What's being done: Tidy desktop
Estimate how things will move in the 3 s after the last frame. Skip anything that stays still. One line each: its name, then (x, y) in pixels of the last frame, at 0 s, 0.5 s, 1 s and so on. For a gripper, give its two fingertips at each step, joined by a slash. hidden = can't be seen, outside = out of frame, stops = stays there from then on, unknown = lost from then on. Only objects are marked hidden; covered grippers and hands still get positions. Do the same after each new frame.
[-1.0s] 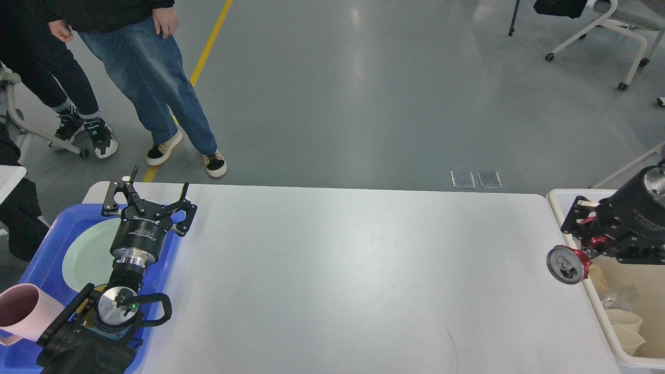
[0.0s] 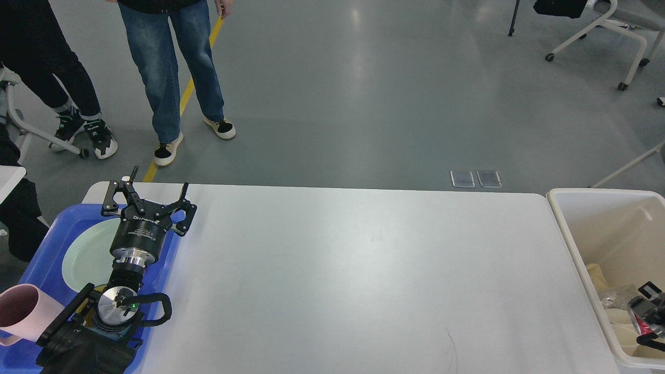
crushed red soda can: (641, 321) (640, 332) (640, 336) (641, 341) (641, 341) (641, 341) hidden
robot's right gripper: outside (652, 302)/outside (659, 292)/outside (660, 217)/outside (572, 164)/(552, 201) (584, 145)/(543, 172) (571, 167)/(529, 191)

